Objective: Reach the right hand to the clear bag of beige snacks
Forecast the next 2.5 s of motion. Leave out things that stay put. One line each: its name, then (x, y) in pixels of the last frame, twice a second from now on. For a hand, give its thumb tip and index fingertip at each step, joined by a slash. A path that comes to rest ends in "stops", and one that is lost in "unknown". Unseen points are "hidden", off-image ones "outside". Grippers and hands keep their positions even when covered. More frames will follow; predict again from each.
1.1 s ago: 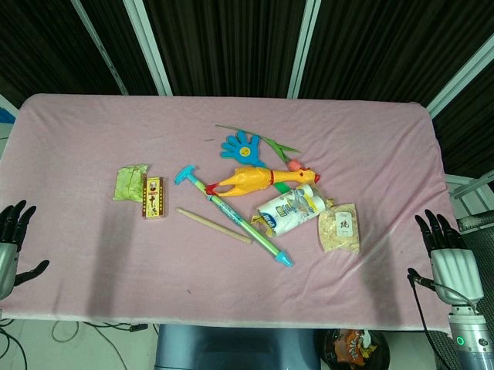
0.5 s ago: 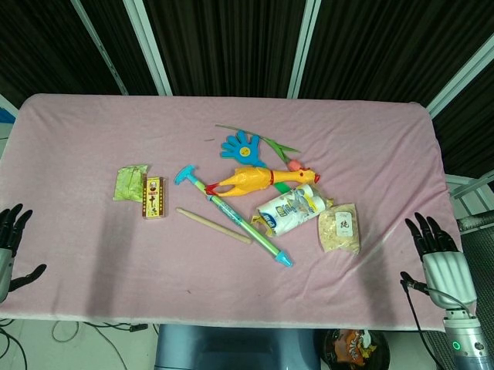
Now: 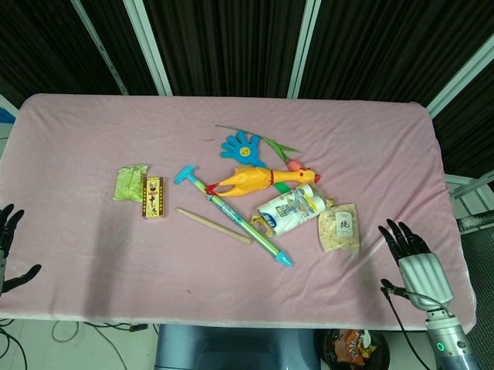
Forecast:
clear bag of beige snacks: (339, 228) (339, 228) (339, 228) (338, 230) (338, 233) (360, 222)
right robot hand: (382, 280)/(379, 227) (350, 269)/(339, 218) (336, 253)/(328, 208) (334, 246)/(330, 210) (335, 246)/(329, 216) (358, 237)/(354, 202)

